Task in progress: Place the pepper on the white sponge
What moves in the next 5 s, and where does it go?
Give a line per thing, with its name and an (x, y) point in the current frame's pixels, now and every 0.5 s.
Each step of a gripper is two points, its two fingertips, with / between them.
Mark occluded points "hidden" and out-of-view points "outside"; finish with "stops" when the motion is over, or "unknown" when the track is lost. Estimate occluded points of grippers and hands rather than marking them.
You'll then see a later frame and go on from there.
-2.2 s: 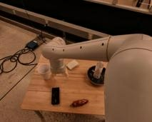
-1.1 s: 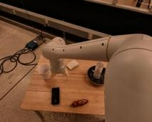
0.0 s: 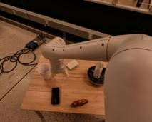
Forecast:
robot's right gripper: (53, 80)/(68, 78) (53, 80)/(68, 78) (53, 80)/(68, 78) (53, 80)/(68, 78) (58, 83)/(72, 81) (62, 92)/(76, 87) (70, 99)/(80, 90) (71, 101)/(80, 91) (71, 105)/(81, 94) (71, 109)/(81, 98) (71, 111)/(81, 100)

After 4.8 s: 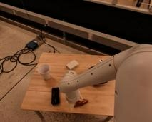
dark red pepper: (79, 103) (80, 103) (81, 102) (82, 102) (84, 100) (85, 99) (84, 101) (84, 101) (81, 97) (78, 86) (76, 77)
robot's right gripper: (71, 111)/(80, 100) (72, 109)/(82, 99) (73, 109)/(82, 98) (74, 106)/(83, 96) (76, 101)/(86, 92) (76, 103)/(86, 94) (79, 101)/(84, 97) (80, 100)/(82, 98) (78, 95)/(81, 93) (76, 85)/(79, 83) (74, 75)/(77, 74)

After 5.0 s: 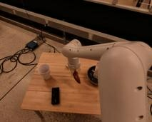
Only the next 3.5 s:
dark red pepper: (76, 77) (75, 70) (74, 67) hidden hidden hidden hidden hidden
robot's right gripper: (74, 75)/(77, 74) (73, 69)/(75, 68) (72, 66)/(74, 65) (72, 63)/(74, 62) (71, 62)/(74, 61) (68, 63)/(76, 59) (66, 64)/(77, 59) (65, 65)/(77, 59)

